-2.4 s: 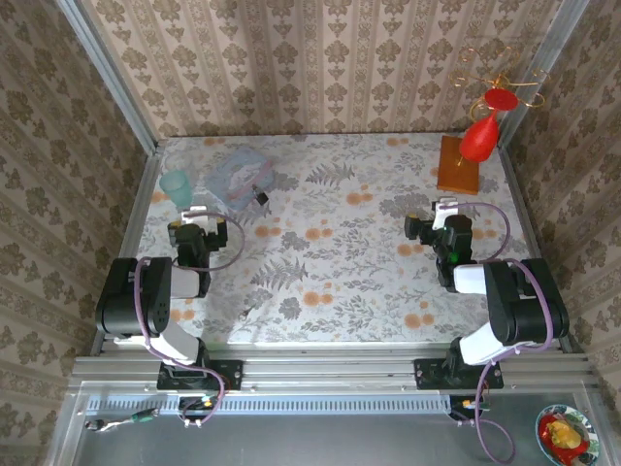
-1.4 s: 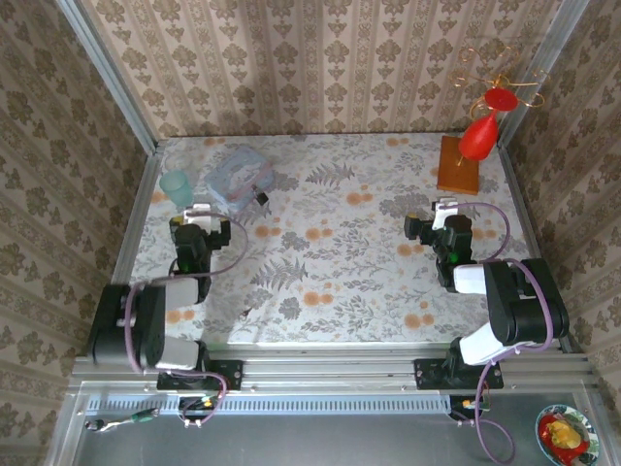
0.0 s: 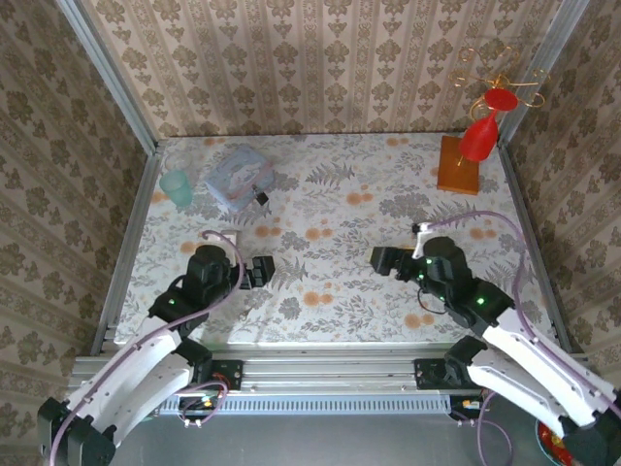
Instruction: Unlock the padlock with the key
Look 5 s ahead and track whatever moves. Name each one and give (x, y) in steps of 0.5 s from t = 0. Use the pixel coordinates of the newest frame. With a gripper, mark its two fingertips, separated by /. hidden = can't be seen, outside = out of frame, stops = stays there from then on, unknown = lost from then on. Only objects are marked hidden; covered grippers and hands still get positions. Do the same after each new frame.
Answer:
robot's left gripper: (237, 257)/(269, 258) (207, 257)/(242, 254) (169, 274)/(206, 263) (167, 278)/(204, 265) (163, 281)/(200, 268) (164, 281)/(201, 267) (164, 281)/(201, 267) (164, 281)/(201, 267) (164, 281)/(201, 267) (165, 279)/(202, 266) (190, 269)/(226, 261)
robot's right gripper: (376, 249)/(404, 250) (303, 281)/(327, 276) (245, 307)/(260, 303) (236, 315)/(248, 312) (237, 315)/(248, 312) (249, 308)/(257, 306) (265, 301)/(268, 301) (263, 301)/(272, 299) (264, 303)/(273, 300) (270, 298)/(271, 297) (289, 282)/(290, 282)

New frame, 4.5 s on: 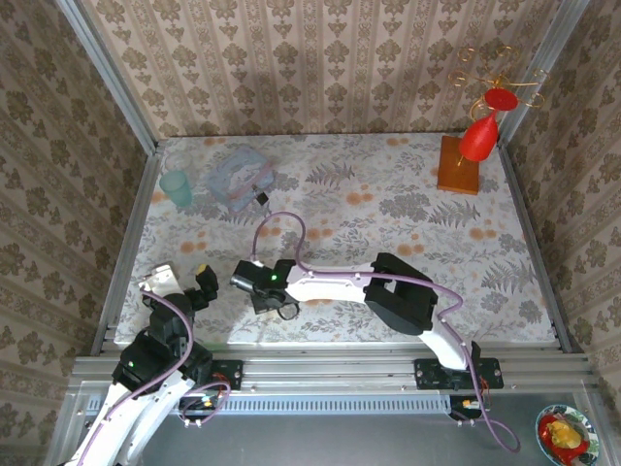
small silver key: hidden hidden (297, 277) (284, 278) (281, 275) (286, 270) (291, 266) (300, 261) (289, 274) (282, 272) (281, 271)
robot's left gripper: (165, 279)/(202, 266) (191, 269)/(227, 261) (256, 253)/(279, 250) (270, 249)/(291, 249) (272, 255)/(289, 256) (280, 259)/(288, 259) (285, 253)/(286, 253) (285, 239)/(285, 239) (280, 241)/(280, 241) (282, 249)/(283, 248) (281, 254)/(281, 253)
robot's right gripper: (271, 298)/(272, 297) (289, 281)/(290, 281) (301, 279)/(302, 278) (284, 284)/(284, 283) (284, 280)/(285, 279) (282, 275)/(283, 275) (285, 273)/(289, 269) (303, 262)/(311, 258) (294, 276)/(303, 267) (285, 271)/(294, 262) (282, 268)/(291, 260)

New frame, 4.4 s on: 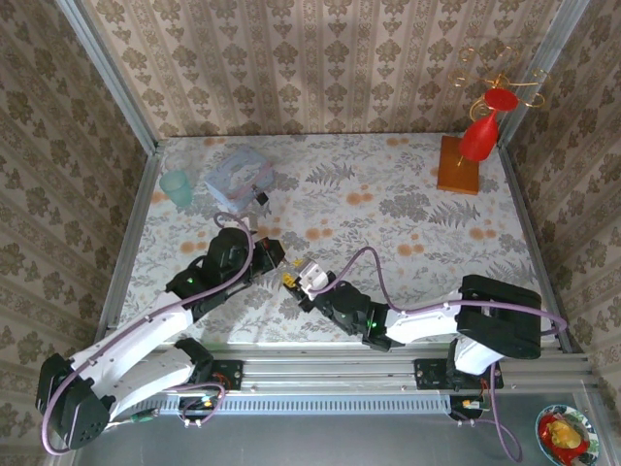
small silver key: (282, 272) (281, 271) (280, 270) (279, 270) (283, 266) (302, 256) (299, 257) (300, 257) (305, 253) (310, 250) (303, 253)
robot's left gripper: (282, 246)/(283, 246) (281, 253)/(281, 252) (280, 254)/(281, 254) (281, 254)/(281, 253) (280, 252)/(280, 252) (258, 237)/(268, 234) (288, 239)/(298, 240) (299, 245)/(307, 246) (307, 244)/(308, 244) (278, 238)/(278, 238) (284, 245)/(285, 245)
robot's right gripper: (286, 273)/(295, 264) (282, 268)/(292, 259) (281, 267)/(291, 259) (283, 267)/(289, 261) (283, 262)/(286, 261) (310, 261)/(311, 260) (302, 261)/(302, 261) (300, 259)/(301, 259) (302, 258)/(302, 257) (314, 250)/(324, 245) (303, 256)/(308, 256)

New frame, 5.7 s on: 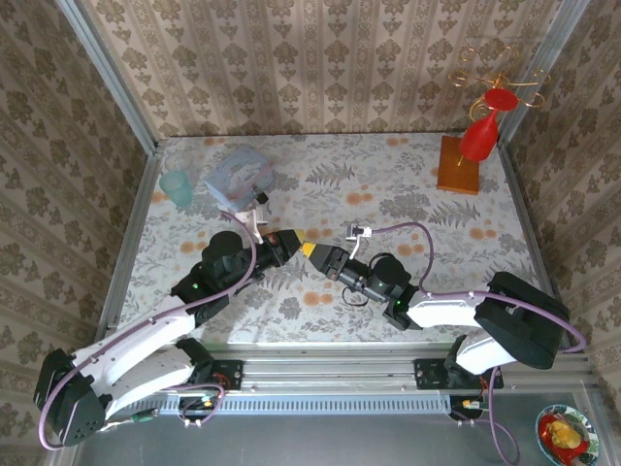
small silver key: (302, 246) (304, 244) (312, 240) (339, 241) (370, 260) (381, 269) (377, 272) (375, 273) (375, 272) (374, 274) (374, 280)
light blue tin box: (240, 179) (240, 179) (240, 179) (240, 179) (240, 179) (240, 179) (239, 178) (239, 178) (238, 177) (246, 185) (268, 206)
robot's left gripper: (302, 233)/(303, 233) (307, 230)/(307, 230) (298, 232)/(306, 231) (252, 223)/(273, 219) (255, 211)/(278, 208) (253, 205)/(275, 199) (255, 204)/(273, 195) (257, 201)/(272, 191) (255, 199)/(266, 191) (258, 199)/(265, 193) (278, 226)/(286, 222)
robot's right gripper: (305, 245)/(308, 246) (306, 245)/(307, 245) (310, 244)/(310, 244) (340, 246)/(341, 246) (382, 262)/(383, 262) (384, 270)/(384, 269) (380, 273)/(381, 272) stops

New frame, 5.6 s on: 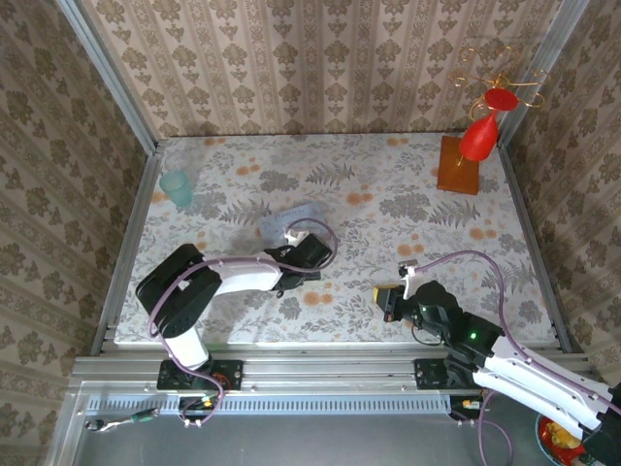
small silver key: (374, 287) (364, 284) (356, 281) (354, 282) (354, 280) (353, 278) (349, 276) (345, 274) (334, 270) (320, 267) (315, 268)
small black padlock: hidden hidden (304, 266) (302, 260) stops
robot's left gripper: (300, 264)/(310, 263) (285, 271)/(306, 274) (288, 270)/(305, 276) (296, 262)/(311, 266) (299, 256)/(305, 256) (301, 255)/(304, 255) (303, 258)/(305, 258) (304, 264)/(305, 263) (301, 256)/(302, 255) stops
robot's right gripper: (376, 289)/(377, 289) (367, 284)/(368, 283) (359, 282)/(360, 282) (358, 283)/(359, 283) (358, 281)/(359, 281) (358, 282)/(358, 282) (373, 270)/(374, 271) (351, 273)/(352, 273) (339, 277)/(340, 277) (321, 272)/(321, 272) (319, 268)/(319, 269)

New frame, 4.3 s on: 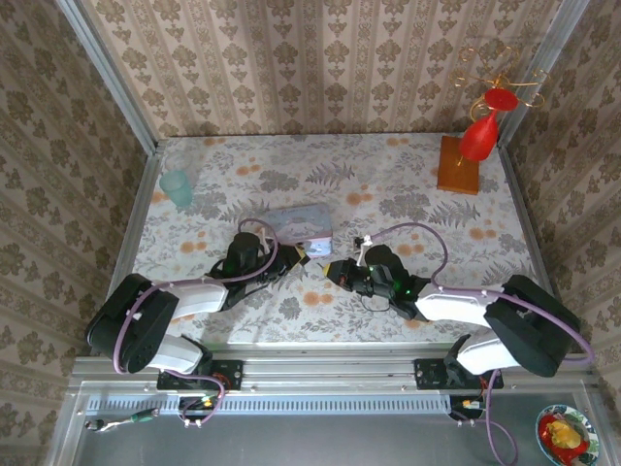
small silver key: (322, 267) (317, 268) (312, 269) (310, 267) (310, 264) (311, 265) (312, 266) (312, 265) (312, 264) stops
robot's right gripper: (326, 270)/(326, 271) (319, 271)/(319, 272) (316, 270)/(316, 271) (314, 269)/(315, 269) (314, 266)/(314, 266) (315, 267)/(315, 268) (317, 269)/(317, 269) (316, 266)/(316, 267) stops

